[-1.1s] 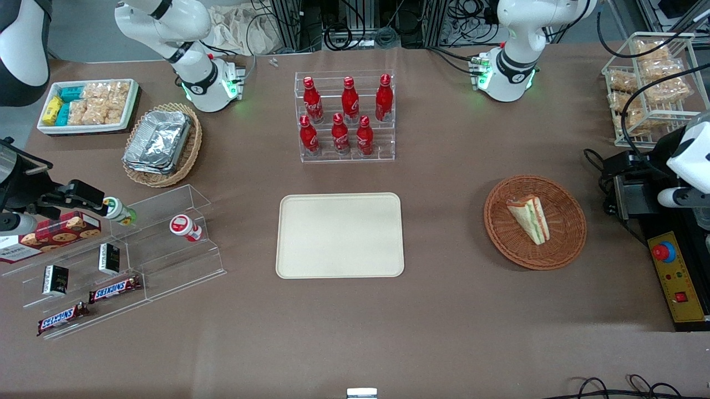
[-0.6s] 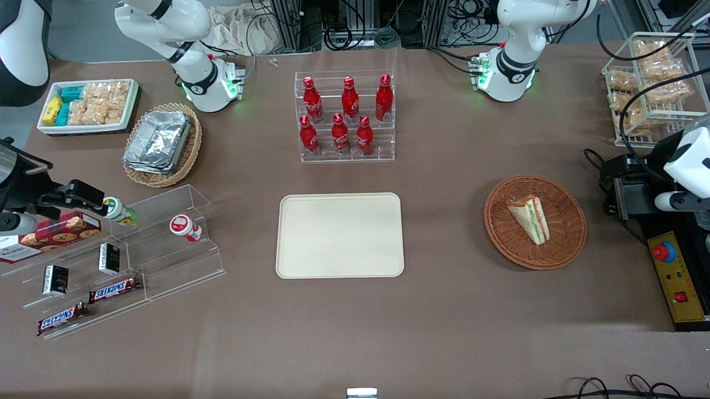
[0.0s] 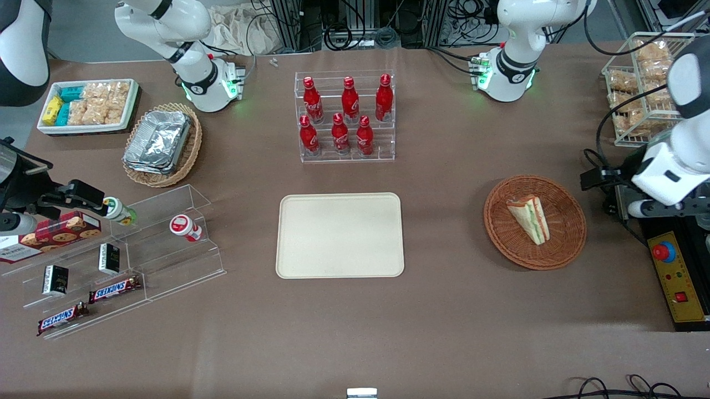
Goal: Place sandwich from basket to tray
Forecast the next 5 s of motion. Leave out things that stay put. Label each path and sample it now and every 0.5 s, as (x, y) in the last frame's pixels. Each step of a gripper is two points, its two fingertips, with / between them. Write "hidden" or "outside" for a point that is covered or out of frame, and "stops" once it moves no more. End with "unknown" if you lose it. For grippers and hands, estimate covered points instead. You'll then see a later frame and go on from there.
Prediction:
wrapped triangular sandwich: (530, 218) (530, 218) (530, 218) (531, 218) (533, 217) (498, 218) (455, 219) (413, 220) (395, 231) stops
gripper: (583, 187)/(625, 184) (544, 194)/(577, 185) (520, 210)/(548, 199) (517, 211)/(542, 201) (527, 207)/(534, 205) (528, 194)/(534, 192) (470, 192)/(476, 190) (404, 195)/(409, 195) (390, 213)/(394, 213) (387, 217)/(392, 217) (379, 218)/(399, 218)

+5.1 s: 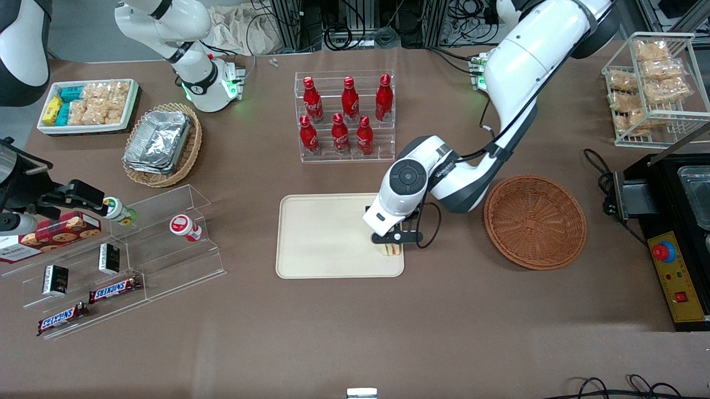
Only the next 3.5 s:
gripper: (378, 219)/(402, 218) (427, 214)/(462, 212) (508, 201)/(548, 200) (551, 193)/(593, 187) (569, 191)/(611, 184) (579, 191)/(621, 184) (581, 191)/(621, 183) unknown

